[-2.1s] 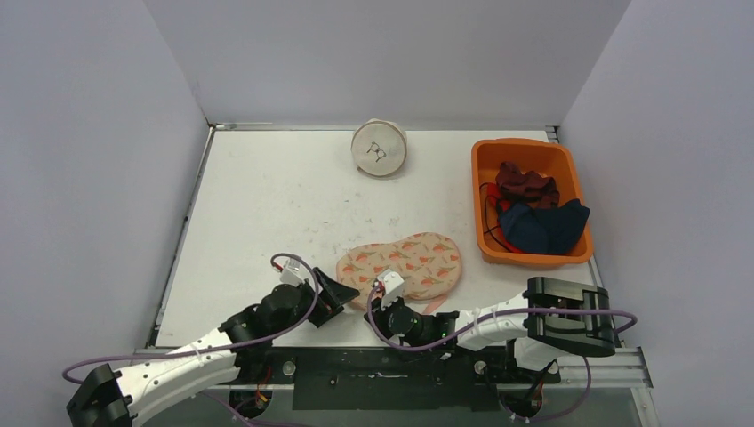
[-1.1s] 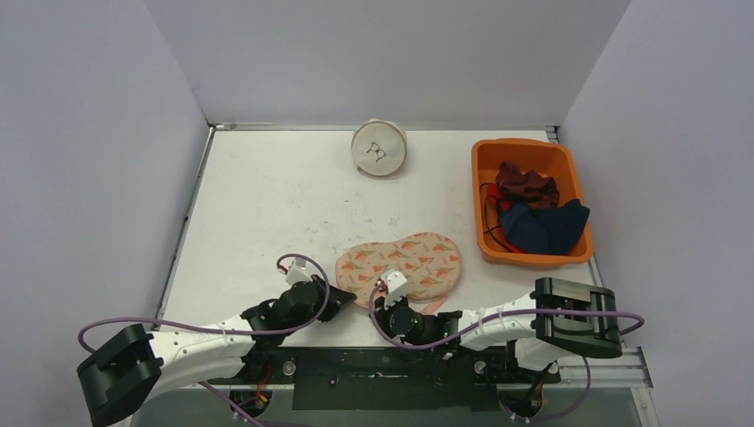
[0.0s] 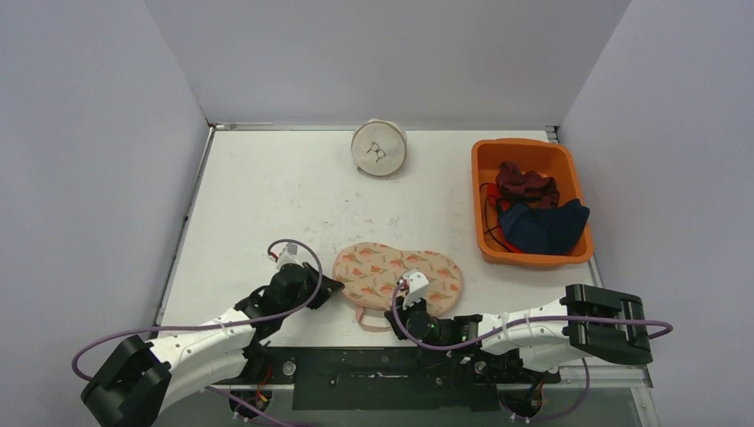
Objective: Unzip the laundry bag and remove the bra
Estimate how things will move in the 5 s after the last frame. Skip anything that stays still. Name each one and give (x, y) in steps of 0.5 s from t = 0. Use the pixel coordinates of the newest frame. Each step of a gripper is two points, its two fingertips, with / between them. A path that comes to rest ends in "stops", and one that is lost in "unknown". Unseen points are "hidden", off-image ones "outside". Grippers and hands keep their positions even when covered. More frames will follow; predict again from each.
peach patterned laundry bag: (397, 277) (403, 278) (403, 278) (398, 279) (392, 280) (374, 278) (364, 273) (363, 271) stops
robot's left gripper: (340, 284)/(341, 284) (335, 290)/(351, 275) (354, 312)/(373, 300) (366, 296)/(369, 293) (358, 289)/(359, 288) (337, 291)/(338, 290) (326, 285)/(327, 284) (319, 294)/(339, 279) (343, 313)/(365, 301) (358, 302)/(373, 292) (359, 294)/(360, 294)
robot's right gripper: (386, 313)/(389, 312) (385, 314)/(388, 312) (384, 316)/(386, 314) (383, 317)/(385, 315) (379, 314)/(382, 312) (384, 316)/(387, 314) (388, 314)/(390, 312) (389, 313)/(392, 312) (379, 318)/(382, 316) (370, 322)/(372, 320) (370, 321)/(373, 319)

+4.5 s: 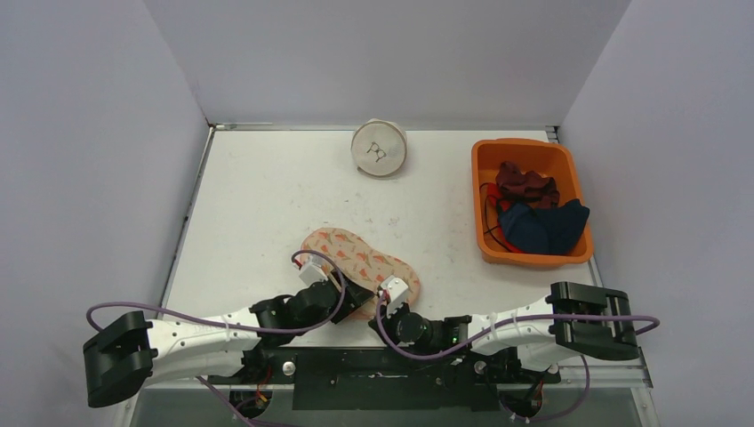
peach patterned laundry bag: (359, 271) (358, 271) (354, 270) (356, 268) (360, 265) (363, 261) (364, 261) (364, 258) (366, 258) (378, 256) (376, 257)
robot's left gripper: (359, 301)/(371, 292) (359, 294)/(360, 293) (354, 292)/(355, 292) (357, 286)/(358, 286) (337, 290)/(358, 277) (344, 320)/(362, 307) (354, 303)/(357, 300) (351, 295)/(351, 294) (350, 294)/(351, 294) (347, 292)/(361, 283) (349, 314)/(368, 302)
robot's right gripper: (370, 322)/(372, 320) (371, 321)/(373, 319) (384, 315)/(387, 314) (389, 319)/(392, 317) (379, 322)/(381, 320) (366, 322)/(368, 320) (366, 322)/(368, 320) (374, 319)/(376, 316) (390, 317)/(393, 315) (391, 319)/(393, 317) (378, 320)/(380, 318)

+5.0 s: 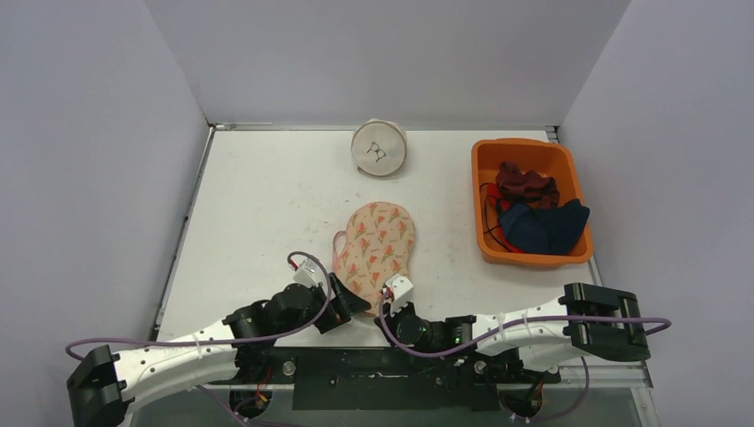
peach patterned laundry bag: (376, 257) (375, 258) (381, 259) (383, 259) (385, 259) (387, 259) (391, 261) (395, 263) (389, 262) stops
robot's left gripper: (350, 316)/(369, 304) (355, 311)/(364, 304) (358, 301)/(359, 300) (356, 298)/(357, 297) (351, 300)/(361, 292) (356, 311)/(374, 299) (361, 300)/(363, 299) (359, 300)/(361, 299) (355, 298)/(357, 297) (349, 303)/(355, 297) (326, 297)/(352, 286)
robot's right gripper: (376, 320)/(378, 317) (368, 322)/(370, 320) (371, 322)/(373, 320) (386, 319)/(388, 317) (391, 317)/(393, 315) (378, 318)/(380, 316) (372, 317)/(375, 315) (377, 319)/(380, 317) (366, 326)/(387, 311) (384, 302)/(411, 298) (391, 292)/(417, 292)

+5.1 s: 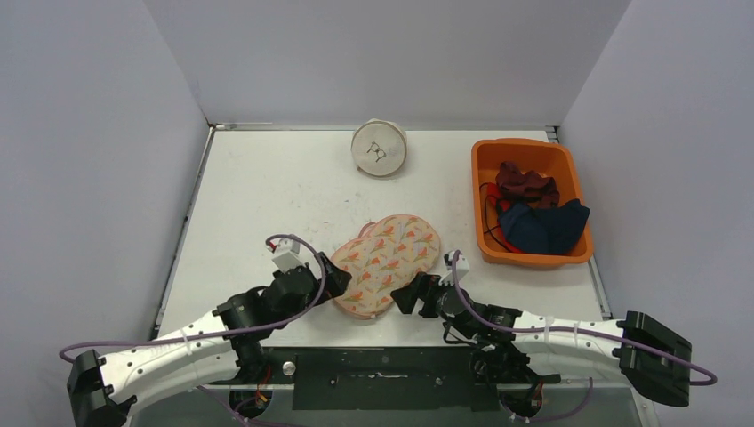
peach patterned laundry bag: (384, 264) (384, 264) (356, 273) (343, 273) (343, 270) (343, 270) (346, 271) (350, 271) (355, 268) (360, 266) (364, 264)
robot's left gripper: (319, 284)/(349, 274) (335, 265)/(356, 257) (352, 292)/(354, 292) (338, 298)/(349, 294) (319, 294)/(341, 285) (313, 291)/(326, 285) (327, 278)/(328, 277) (346, 256)/(348, 256) (378, 238)/(379, 238) (405, 233)/(412, 234) (375, 217)/(400, 219)
robot's right gripper: (393, 292)/(419, 293) (403, 282)/(426, 284) (377, 266)/(397, 263) (372, 255)/(399, 248) (392, 281)/(418, 269) (386, 293)/(411, 280) (388, 293)/(413, 281) (391, 301)/(414, 288) (399, 294)/(424, 282) (412, 287)/(438, 275) (417, 285)/(445, 274)

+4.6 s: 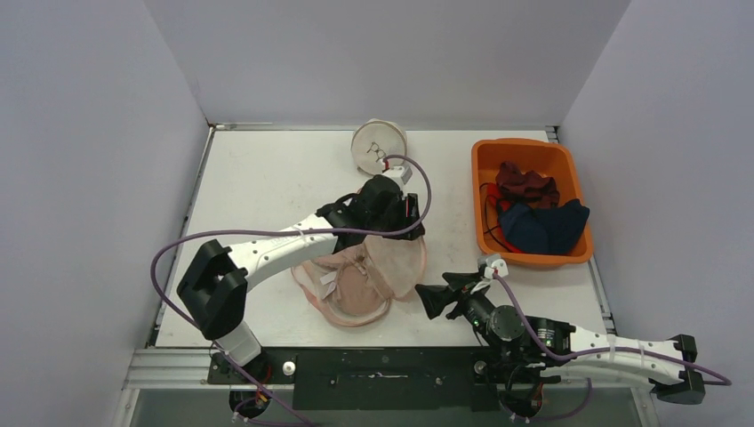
peach patterned laundry bag: (362, 265) (364, 263) (366, 262) (374, 264) (381, 266) stops
robot's left gripper: (407, 228)/(423, 230) (339, 238)/(362, 237) (311, 293)/(326, 284) (314, 297)/(328, 289) (324, 282)/(336, 277) (301, 263)/(329, 255) (312, 265)/(338, 258) (329, 286)/(348, 280) (331, 295)/(343, 291) (312, 270)/(332, 264) (350, 262)/(357, 261)
robot's right gripper: (416, 286)/(443, 274) (409, 280)/(437, 268) (399, 255)/(418, 251) (416, 275)/(432, 273) (422, 282)/(439, 281) (410, 262)/(440, 255) (377, 252)/(402, 241) (375, 282)/(394, 274) (377, 297)/(392, 290) (376, 286)/(404, 275) (384, 252)/(408, 250)

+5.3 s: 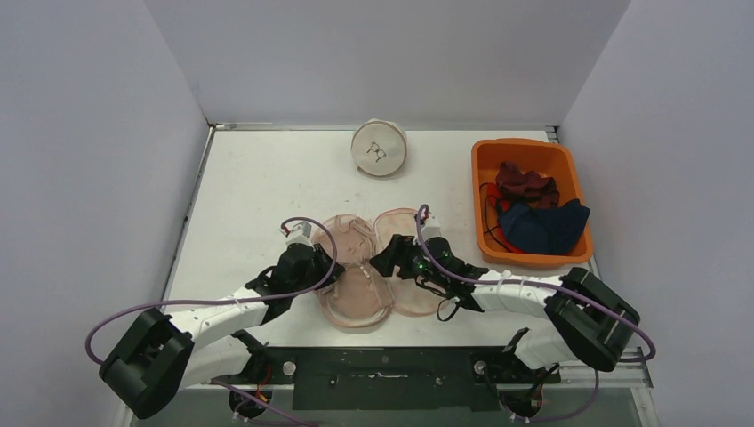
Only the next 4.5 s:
robot's left gripper: (338, 269)/(343, 267) (333, 273)/(336, 271) (336, 271)/(338, 270) (336, 272)/(338, 271) (336, 273)/(338, 272) (330, 273)/(334, 271) (320, 274)/(329, 270) (320, 282)/(328, 278) stops
robot's right gripper: (372, 260)/(393, 259) (360, 256)/(380, 256) (353, 258)/(370, 258) (348, 260)/(372, 259) (352, 264)/(362, 263) (357, 262)/(360, 262) (365, 261)/(368, 260) (361, 264)/(372, 262) (365, 266)/(368, 265) (359, 262)/(361, 260)

